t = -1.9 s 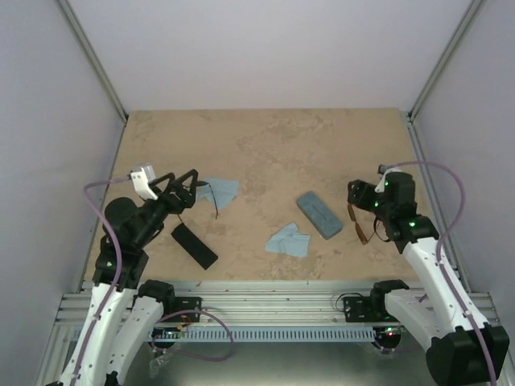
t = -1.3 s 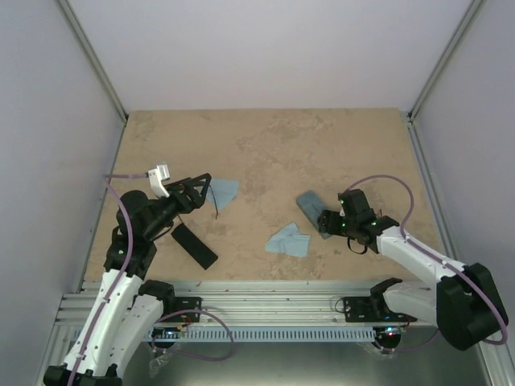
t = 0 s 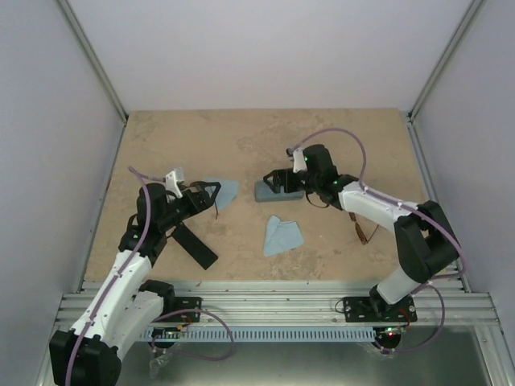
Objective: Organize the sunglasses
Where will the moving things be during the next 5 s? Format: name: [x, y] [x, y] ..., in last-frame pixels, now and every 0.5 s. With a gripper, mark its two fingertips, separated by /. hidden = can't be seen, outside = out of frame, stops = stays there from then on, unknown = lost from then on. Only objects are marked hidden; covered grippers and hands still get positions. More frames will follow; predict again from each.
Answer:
blue-grey glasses case with green lining: [278, 191] [278, 191] [267, 195] [265, 195] [253, 180] [241, 168] [232, 174] [232, 176] [233, 180] [234, 185] [236, 189]
robot's left gripper: [202, 193]/[219, 184] [205, 196]/[221, 186] [205, 198]/[221, 187] [205, 199]/[221, 188] [206, 199]/[222, 188] [215, 181]/[225, 176] [228, 177]/[231, 174] [232, 175]/[232, 172] [233, 180]/[233, 179] [230, 182]/[232, 178] [234, 188]/[235, 187]
robot's right gripper: [265, 179]/[286, 176] [281, 176]/[300, 177] [267, 200]/[285, 196] [267, 210]/[285, 197] [268, 207]/[283, 195] [242, 186]/[254, 179] [237, 190]/[242, 189] [237, 190]/[241, 190] [239, 188]/[244, 185] [248, 176]/[257, 175] [256, 175]/[271, 170]

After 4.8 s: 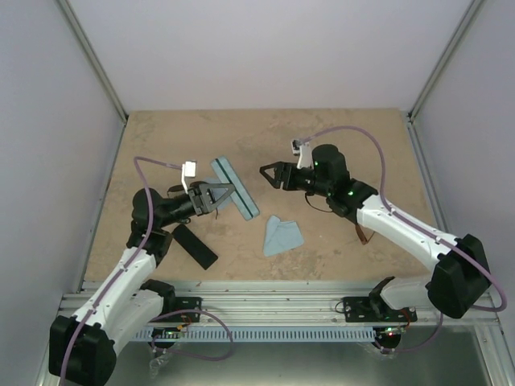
blue-grey glasses case with green lining: [235, 188] [237, 190] [237, 191] [236, 191] [239, 189] [244, 187] [244, 188] [251, 186] [275, 175] [290, 174] [291, 175]
robot's left gripper: [233, 186]/[234, 186] [233, 189]/[235, 188] [234, 190]/[236, 190] [233, 191]/[237, 189] [230, 189]/[235, 187] [233, 192]/[237, 191] [234, 192]/[237, 192] [225, 189]/[235, 185] [205, 194]/[225, 184] stops
robot's right gripper: [261, 170]/[275, 170] [245, 189]/[256, 175] [252, 183]/[269, 175] [242, 201]/[251, 182] [247, 185]/[263, 175] [264, 177]/[285, 171] [254, 188]/[263, 181] [260, 189]/[263, 187] [293, 169]/[295, 168] [305, 168]/[307, 167] [304, 170]/[306, 168]

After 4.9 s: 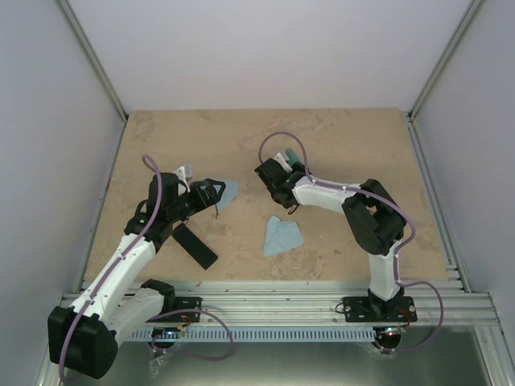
light blue cleaning cloth: [282, 236] [282, 236] [282, 236] [282, 236] [282, 236] [282, 236] [282, 232] [280, 226] [277, 223] [279, 234] [280, 236]
robot's left gripper: [204, 195]/[224, 185] [204, 195]/[224, 185] [207, 195]/[226, 186] [243, 210]/[253, 207] [262, 234]/[273, 231] [265, 251]/[275, 249] [270, 247]/[270, 247] [268, 216]/[268, 216] [256, 241]/[256, 241] [257, 248]/[261, 246] [276, 233]/[279, 232]
robot's right gripper: [304, 169]/[306, 168] [302, 174]/[306, 169] [295, 169]/[308, 161] [298, 224]/[306, 221] [296, 238]/[303, 236] [294, 242]/[299, 241] [295, 242]/[295, 242] [283, 207]/[284, 207] [287, 231]/[288, 231] [292, 248]/[296, 247] [292, 235]/[295, 234]

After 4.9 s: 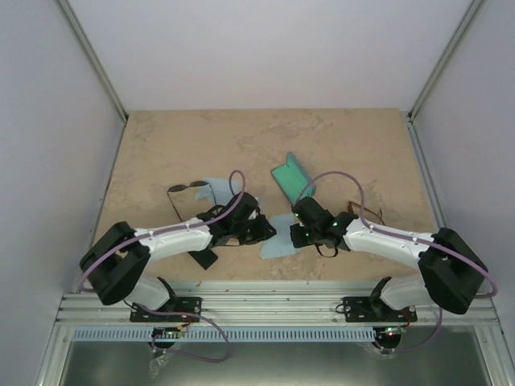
robot's left gripper: [272, 234]/[276, 232] [276, 239]/[278, 238] [253, 225]/[256, 224] [275, 227]/[280, 226] [265, 223]/[268, 222] [261, 217]/[267, 216] [271, 254]/[276, 254] [255, 259]/[262, 258] [242, 225]/[253, 221] [245, 223]/[254, 221] [252, 222]/[253, 222]
robot's right gripper: [293, 235]/[297, 234] [292, 240]/[293, 240] [292, 239]/[292, 239] [292, 239]/[293, 239] [292, 237]/[293, 236] [295, 236]/[298, 236] [294, 230]/[298, 230] [293, 231]/[301, 230] [287, 224]/[295, 223] [286, 223]/[291, 222] [286, 223]/[287, 223]

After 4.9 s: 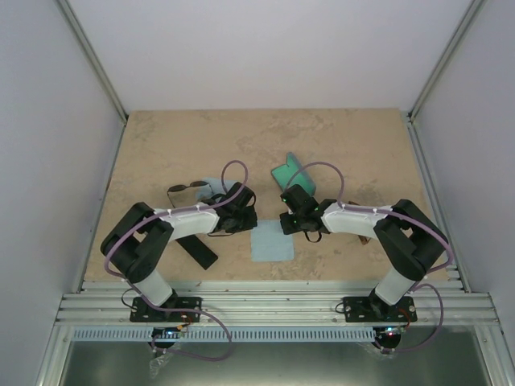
robot's left gripper: [252, 222]/[253, 222] [254, 222]/[254, 222] [255, 216]/[255, 216] [255, 226]/[255, 226] [253, 234]/[253, 234] [254, 237]/[254, 237] [253, 244]/[258, 243] [252, 247]/[257, 245] [258, 251]/[260, 250] [254, 243]/[261, 241] [247, 237]/[256, 234]
robot's right gripper: [286, 223]/[287, 223] [287, 222]/[287, 222] [286, 216]/[287, 216] [288, 224]/[288, 224] [290, 231]/[290, 231] [291, 237]/[291, 237] [286, 247]/[293, 245] [289, 250]/[297, 247] [286, 251]/[290, 250] [292, 239]/[304, 237] [266, 183]/[287, 181]

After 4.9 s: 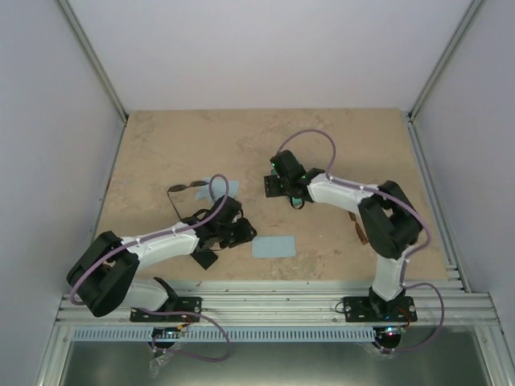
blue-grey glasses case with green lining: [293, 179] [293, 180] [288, 193] [294, 196] stops
light blue cleaning cloth: [274, 246] [274, 246] [274, 246] [274, 246] [274, 246] [274, 246] [274, 246] [274, 246] [274, 246] [277, 243] [282, 234]
robot's left gripper: [247, 236]/[256, 233] [246, 236]/[256, 232] [244, 236]/[255, 232] [242, 235]/[255, 230] [243, 242]/[253, 238] [249, 247]/[257, 244] [252, 246]/[257, 245] [255, 246]/[256, 246] [253, 246]/[258, 245] [258, 245]/[258, 245] [267, 226]/[267, 226]
robot's right gripper: [266, 186]/[287, 183] [260, 185]/[279, 179] [259, 210]/[274, 201] [265, 215]/[282, 205] [283, 231]/[296, 226] [283, 249]/[296, 245] [284, 249]/[292, 247] [288, 248]/[288, 247] [288, 247]/[289, 247] [286, 246]/[287, 246] [295, 230]/[296, 230]

